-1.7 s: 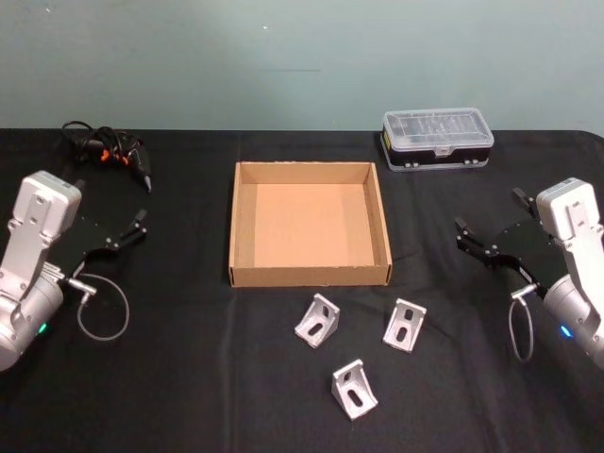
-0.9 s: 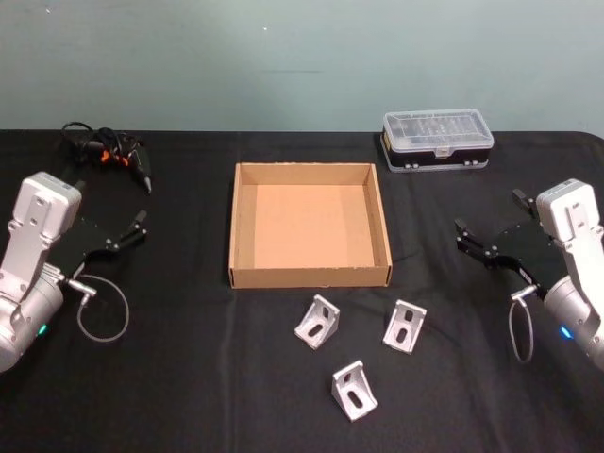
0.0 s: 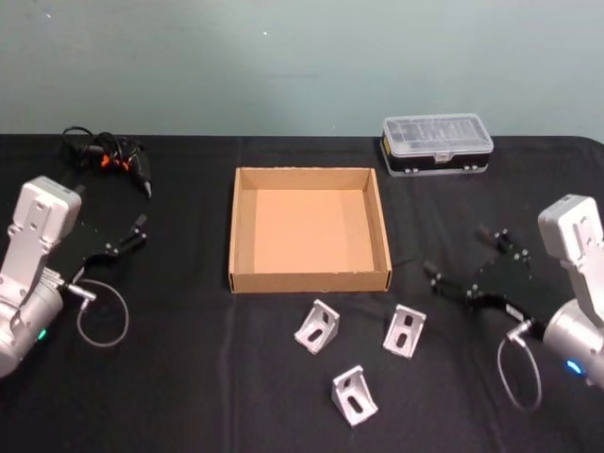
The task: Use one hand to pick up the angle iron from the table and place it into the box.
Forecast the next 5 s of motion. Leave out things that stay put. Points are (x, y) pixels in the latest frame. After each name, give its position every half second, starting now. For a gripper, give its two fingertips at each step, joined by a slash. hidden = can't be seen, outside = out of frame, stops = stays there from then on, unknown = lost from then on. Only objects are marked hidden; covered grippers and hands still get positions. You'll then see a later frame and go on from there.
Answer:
silver angle bracket: (405, 326) (405, 326) (405, 326) (405, 325) (404, 325) (404, 325) (388, 296) (373, 268) (358, 240) (349, 231) (341, 222)
robot's right gripper: (429, 264)/(478, 229) (408, 325)/(448, 284) (396, 326)/(435, 288) (396, 325)/(431, 290) (405, 315)/(423, 298) (415, 307)/(419, 303) (409, 287)/(413, 283) (387, 255)/(391, 251) (367, 226)/(371, 222) (354, 209)/(358, 205) (347, 208)/(351, 205)

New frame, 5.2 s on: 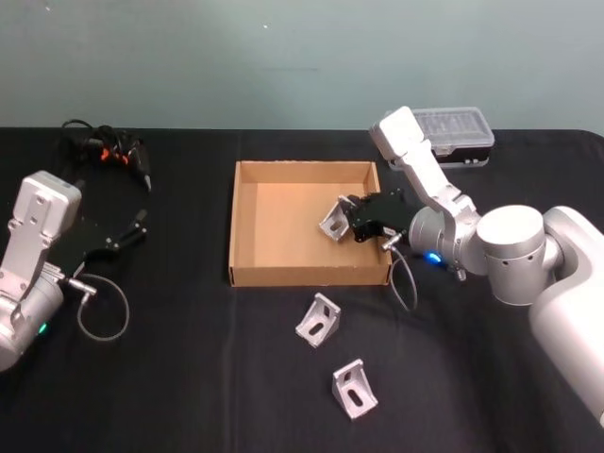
robot's right gripper: (346, 208)/(350, 205) (342, 209)/(352, 202) (333, 216)/(360, 195) (336, 224)/(375, 193) (341, 233)/(381, 199) (354, 282)/(394, 241) (329, 322)/(366, 276) (309, 337)/(345, 291) (306, 336)/(342, 291) (307, 333)/(341, 293) (315, 323)/(333, 301)

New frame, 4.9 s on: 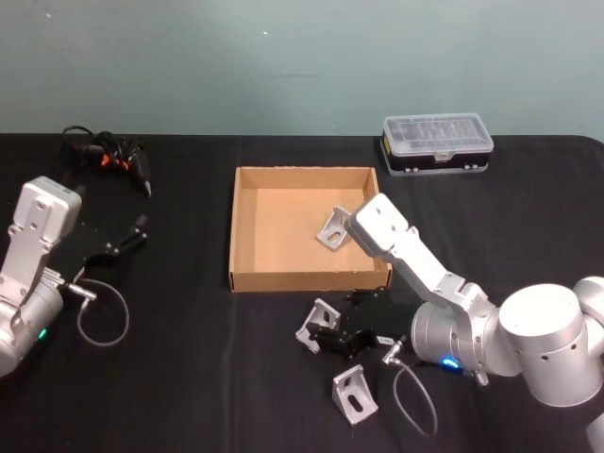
silver angle bracket: (318, 321) (314, 333) (307, 306) (300, 279) (303, 247) (302, 231) (297, 235) stops
robot's right gripper: (314, 325)/(334, 300) (324, 315)/(329, 310) (324, 313)/(327, 309) (313, 262)/(317, 259) (317, 212)/(320, 209) (312, 213)/(316, 210) (305, 218)/(308, 215) (301, 220)/(311, 212) (291, 227)/(320, 205) (291, 237)/(331, 206) (311, 271)/(353, 236)

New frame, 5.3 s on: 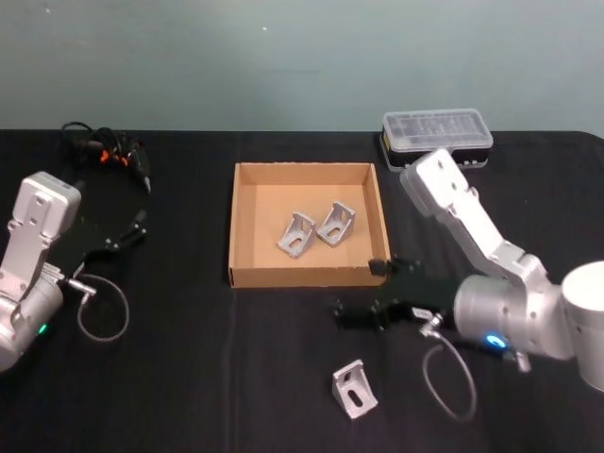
silver angle bracket: (354, 389) (354, 389) (354, 389) (354, 389) (354, 389) (354, 389) (354, 389) (351, 362) (346, 300) (342, 249) (338, 238)
robot's right gripper: (333, 310)/(373, 271) (334, 382)/(366, 330) (331, 405)/(361, 351) (328, 405)/(359, 353) (330, 402)/(359, 354) (336, 390)/(352, 364) (337, 390)/(351, 365) (335, 375)/(350, 351) (327, 292)/(344, 270) (330, 232)/(349, 216) (321, 228)/(340, 213)

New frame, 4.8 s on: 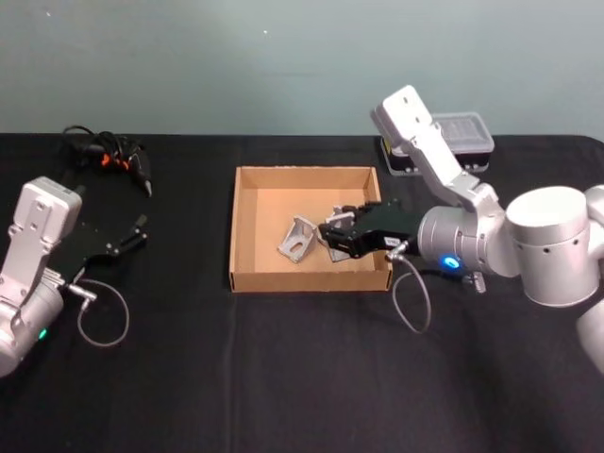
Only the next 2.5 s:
silver angle bracket: (342, 237) (334, 240) (330, 239) (331, 240) (333, 246) (333, 246)
robot's right gripper: (326, 227)/(345, 211) (316, 229)/(335, 214) (316, 235)/(334, 219) (315, 234)/(334, 219) (308, 241)/(342, 212) (306, 243)/(344, 210)

